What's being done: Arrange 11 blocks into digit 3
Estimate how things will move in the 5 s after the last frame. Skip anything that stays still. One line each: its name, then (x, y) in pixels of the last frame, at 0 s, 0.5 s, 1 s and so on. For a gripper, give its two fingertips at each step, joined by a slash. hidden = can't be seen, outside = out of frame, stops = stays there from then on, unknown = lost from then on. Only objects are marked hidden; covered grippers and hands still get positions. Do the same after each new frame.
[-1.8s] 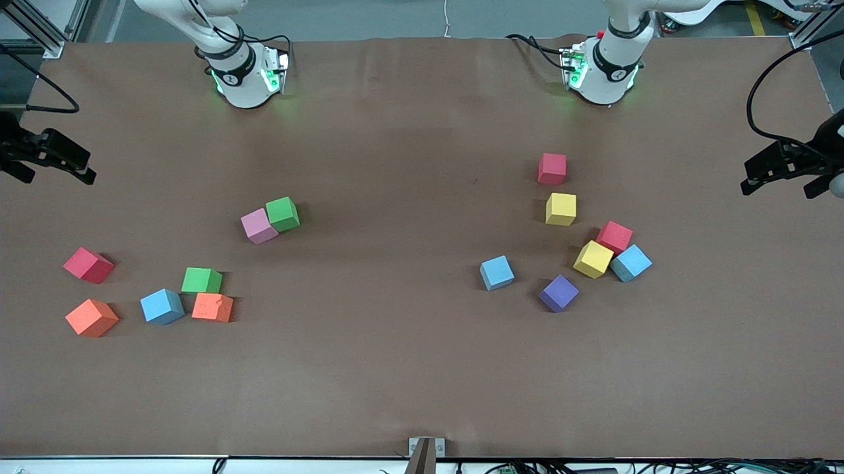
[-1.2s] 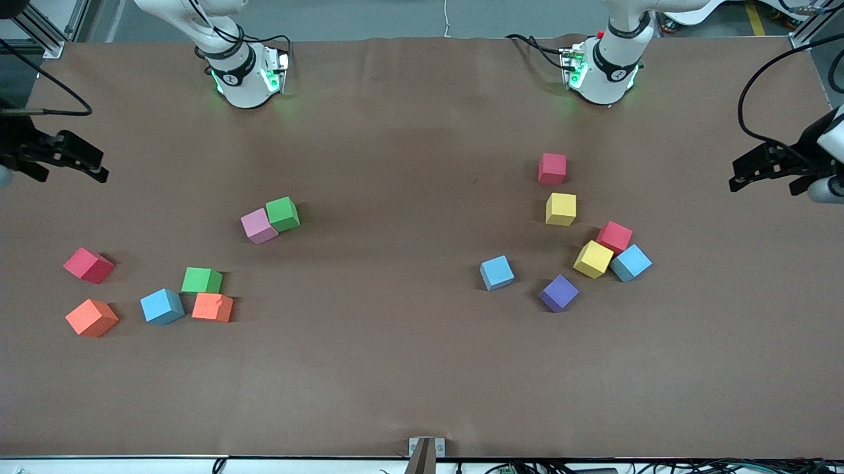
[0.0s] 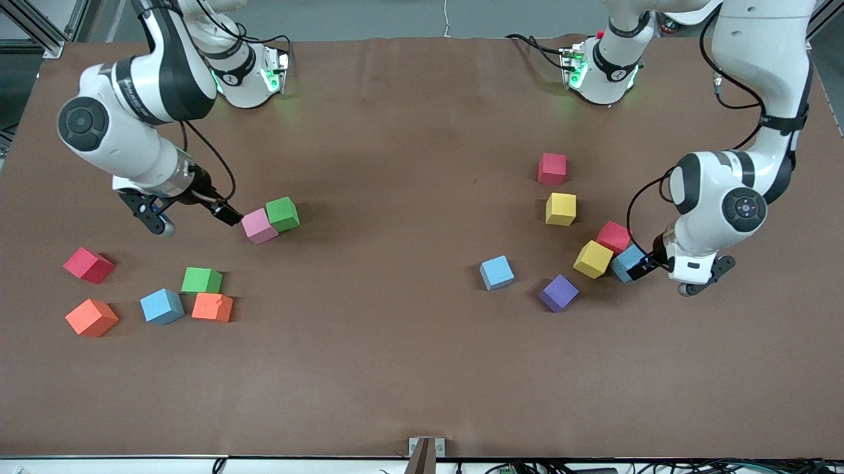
light blue block: (630, 263) (630, 266) (630, 269) (578, 263) hidden hidden (417, 169) stops
green block: (282, 213) (282, 213) (282, 213) (282, 213) (282, 213) (283, 214) (285, 215) (293, 212) (306, 205) (325, 198) (354, 182)
robot's left gripper: (633, 274)/(660, 254) (624, 276)/(648, 258) (624, 278)/(639, 266) (590, 280)/(609, 269) (460, 217)/(480, 210) (417, 176)/(436, 173) (407, 171)/(425, 170) (409, 172)/(427, 172) (406, 173)/(431, 171) (398, 170)/(432, 166) (481, 250)/(515, 239)
robot's right gripper: (213, 193)/(239, 219) (252, 201)/(265, 229) (273, 191)/(284, 218) (277, 190)/(288, 217) (279, 193)/(291, 219) (281, 201)/(291, 227) (284, 207)/(291, 224) (289, 202)/(297, 220) (307, 196)/(311, 216) (326, 190)/(328, 210) (353, 176)/(355, 196)

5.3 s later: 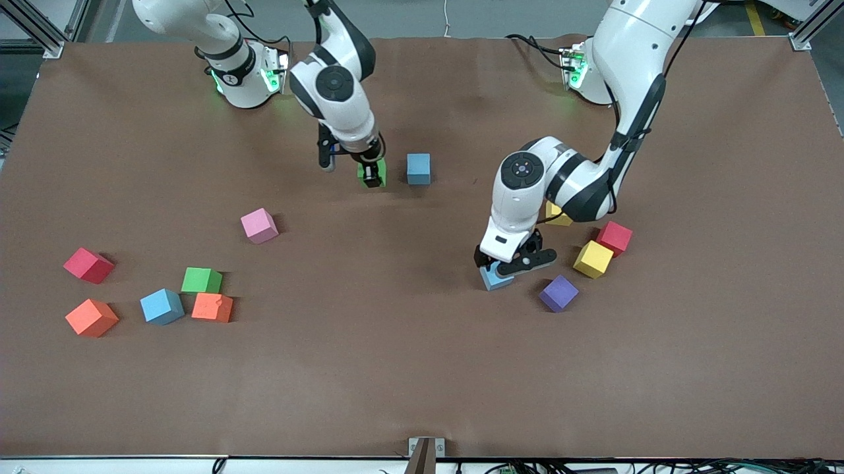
green block: (372, 171) (382, 172) (388, 172) (393, 170) stops
light blue block: (497, 273) (498, 274) (498, 275) (493, 268) (487, 248) hidden (490, 202) (486, 197) (462, 189) (452, 179) (449, 169)
robot's left gripper: (489, 268)/(523, 258) (484, 282)/(517, 271) (490, 287)/(510, 278) (489, 279)/(506, 269) (482, 247)/(498, 233) (481, 219)/(492, 202) (495, 210)/(501, 191) (493, 210)/(495, 190) (466, 195)/(465, 177) (458, 183)/(456, 167) (456, 174)/(455, 158)
robot's right gripper: (375, 163)/(376, 183) (388, 166)/(390, 185) (392, 163)/(393, 182) (395, 161)/(397, 180) (398, 161)/(400, 180) (399, 160)/(401, 179) (399, 152)/(403, 181) (398, 150)/(401, 180) (384, 140)/(388, 173) (310, 182)/(326, 214) (257, 216)/(279, 243)

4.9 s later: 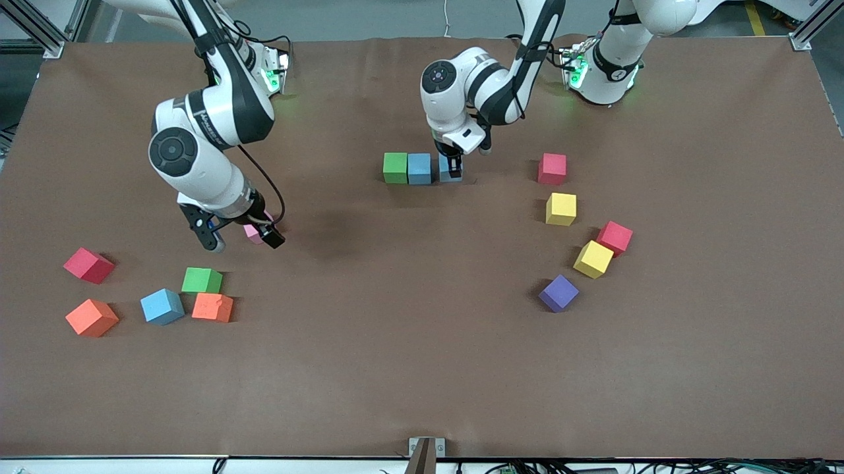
pink block: (260, 226) (260, 226) (260, 226) (260, 226) (260, 226) (260, 226) (260, 226) (260, 226) (260, 226) (261, 226) (278, 228)
robot's left gripper: (456, 174)/(455, 159) (453, 176)/(452, 160) (451, 177)/(451, 161) (449, 178)/(448, 163) (447, 179)/(447, 163) (443, 182)/(443, 155) (451, 174)/(455, 144) (500, 215)/(511, 183) (556, 269)/(572, 239) (562, 299)/(583, 272) (552, 316)/(572, 289)
robot's right gripper: (261, 211)/(280, 240) (243, 219)/(267, 243) (241, 216)/(260, 244) (226, 227)/(256, 242) (218, 239)/(254, 229) (230, 237)/(264, 223) (240, 226)/(273, 212) (242, 228)/(274, 214) (241, 232)/(273, 218) (243, 234)/(274, 220) (245, 236)/(264, 228)

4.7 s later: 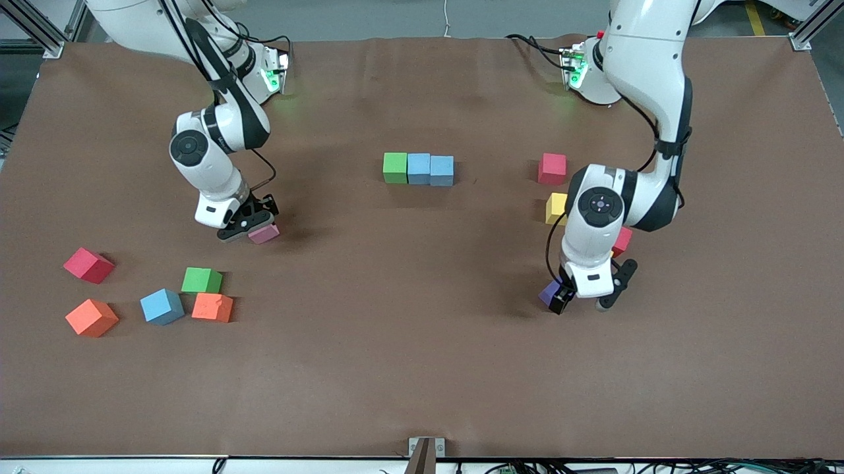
pink block: (261, 226) (289, 229) (320, 229) (365, 218) (392, 207) (394, 201) (394, 197) stops
purple block: (558, 294) (557, 295) (557, 296) (557, 297) (557, 298) (555, 298) (551, 298) (543, 297) (542, 305) (535, 298) (526, 286)
robot's left gripper: (559, 310)/(578, 283) (550, 315)/(571, 289) (552, 318)/(574, 292) (556, 307)/(582, 284) (554, 310)/(579, 287) (546, 312)/(571, 291) (544, 311)/(560, 298) (538, 308)/(552, 291) (538, 319)/(549, 299) (542, 317)/(552, 295) (527, 300)/(535, 277)
robot's right gripper: (248, 233)/(271, 223) (246, 237)/(265, 230) (314, 229)/(335, 228) (373, 215)/(393, 216) (382, 207)/(401, 208) (384, 199)/(403, 201) (383, 196)/(402, 198) (383, 196)/(402, 197) (382, 193)/(405, 195) (377, 192)/(409, 195) (362, 202)/(397, 207)

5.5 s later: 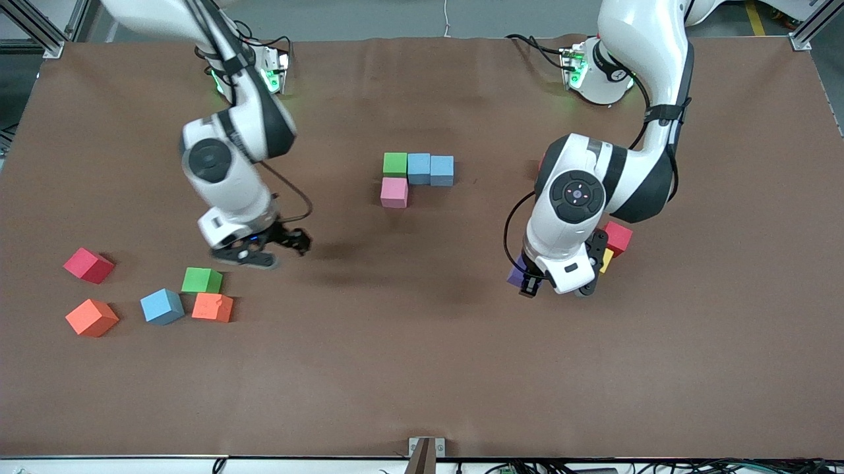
purple block: (525, 274) (520, 270) (517, 268) (516, 266) (518, 266) (519, 266) (521, 266) (524, 258) (524, 258) (524, 258) (506, 251)
orange block: (212, 308) (212, 308) (212, 308) (212, 308) (231, 303) (260, 294) (291, 285) (365, 244) (386, 225) (392, 215) (392, 213)
robot's left gripper: (526, 287)/(533, 264) (520, 283)/(527, 259) (516, 279)/(523, 256) (515, 279)/(521, 255) (519, 281)/(525, 257) (522, 283)/(527, 258) (522, 282)/(525, 257) (525, 274)/(525, 248) stops
robot's right gripper: (260, 249)/(297, 254) (185, 293)/(224, 294) (177, 318)/(215, 315) (185, 308)/(221, 305) (193, 303)/(225, 301) (206, 302)/(228, 301) (278, 279)/(300, 280) (357, 235)/(378, 236) (377, 215)/(398, 216) (382, 207)/(402, 207) (383, 206)/(401, 205)

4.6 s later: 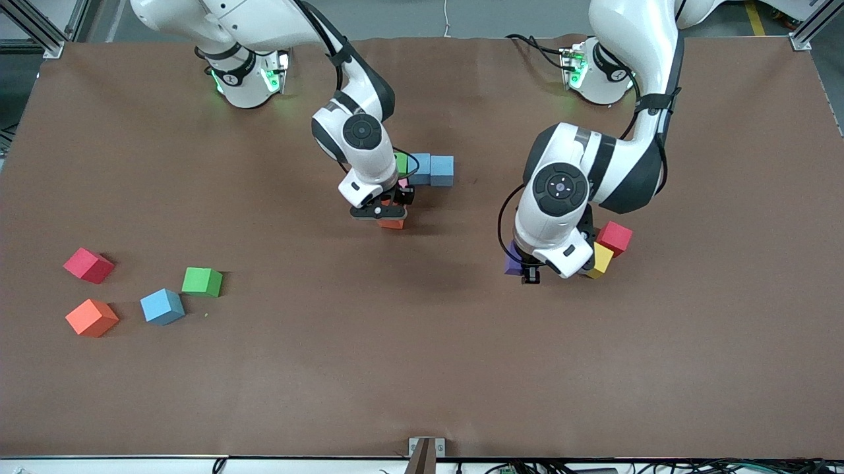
purple block: (524, 258) (502, 249) (480, 241) (460, 238) (434, 234) (419, 226) (414, 222) stops
green block: (202, 282) (202, 282) (202, 282) (202, 282) (202, 282) (202, 282) (202, 282) (202, 282) (211, 280) (235, 276) (268, 269)
robot's left gripper: (525, 274)/(524, 249) (515, 269)/(514, 244) (483, 252)/(482, 229) (466, 248)/(464, 226) (437, 246)/(435, 225) (421, 236)/(420, 217) (417, 233)/(417, 215) (413, 229)/(413, 210) (414, 229)/(414, 210) (414, 232)/(414, 202) (422, 223)/(423, 191)
robot's right gripper: (381, 207)/(401, 207) (383, 205)/(402, 205) (374, 206)/(408, 206) (338, 223)/(373, 227) (224, 260)/(261, 263) (174, 275)/(211, 274) (176, 284)/(212, 282) (174, 289)/(210, 287) (188, 289)/(211, 289) (198, 283)/(221, 284) (254, 275)/(279, 276)

